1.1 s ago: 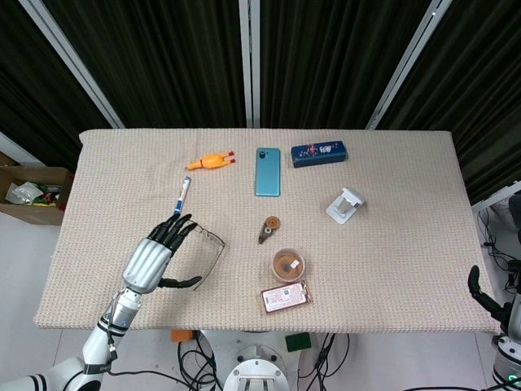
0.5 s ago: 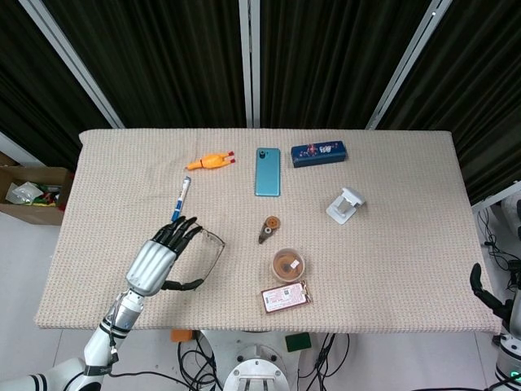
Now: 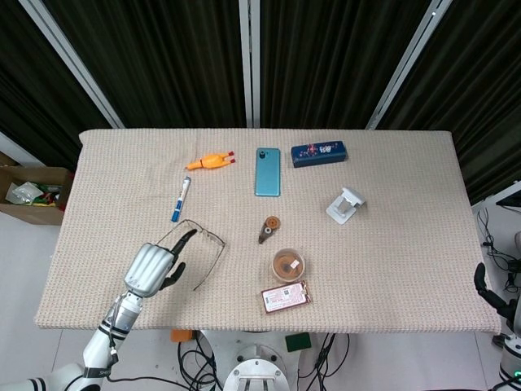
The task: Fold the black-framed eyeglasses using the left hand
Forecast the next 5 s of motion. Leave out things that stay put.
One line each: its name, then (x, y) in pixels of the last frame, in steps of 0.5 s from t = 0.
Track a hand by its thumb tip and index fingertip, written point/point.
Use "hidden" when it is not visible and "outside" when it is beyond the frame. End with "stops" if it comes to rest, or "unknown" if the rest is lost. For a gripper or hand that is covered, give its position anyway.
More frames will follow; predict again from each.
black-framed eyeglasses: (193, 245) (193, 245) (195, 239) (198, 227) (199, 222) (200, 221) (200, 221) (205, 224) stops
left robot hand: (184, 263)/(196, 231) (191, 266)/(207, 239) (196, 257)/(211, 234) (194, 251)/(209, 229) (183, 247)/(197, 225) (167, 238)/(178, 214) (165, 220)/(173, 194) (185, 230)/(197, 205) (193, 238)/(207, 214) (177, 223)/(186, 193) (213, 266)/(234, 239)
right robot hand: (481, 263)/(519, 244) (487, 267)/(519, 249) (490, 267)/(519, 250) (491, 268)/(519, 250) (492, 269)/(519, 252) (494, 270)/(519, 253) (494, 270)/(519, 253) (492, 271)/(519, 254) (494, 271)/(519, 254) stops

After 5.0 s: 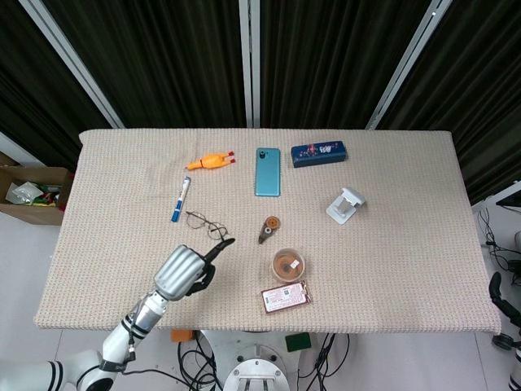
left robot hand: (213, 266)/(234, 239) (228, 258)/(247, 231) (212, 242)/(226, 214) (198, 238)/(208, 212) (200, 239)/(211, 212) (201, 235)/(213, 210) (198, 237)/(210, 212) (191, 244)/(204, 218) (192, 245)/(205, 221) (191, 242)/(202, 214) (166, 260)/(165, 221)
right robot hand: (497, 273)/(519, 256) (499, 273)/(519, 256) (498, 272)/(519, 255) (494, 270)/(519, 253) (493, 271)/(519, 253) (495, 272)/(519, 254) (495, 272)/(519, 254) (493, 272)/(519, 254) (491, 270)/(519, 253) (493, 272)/(519, 255) (501, 289)/(519, 273)

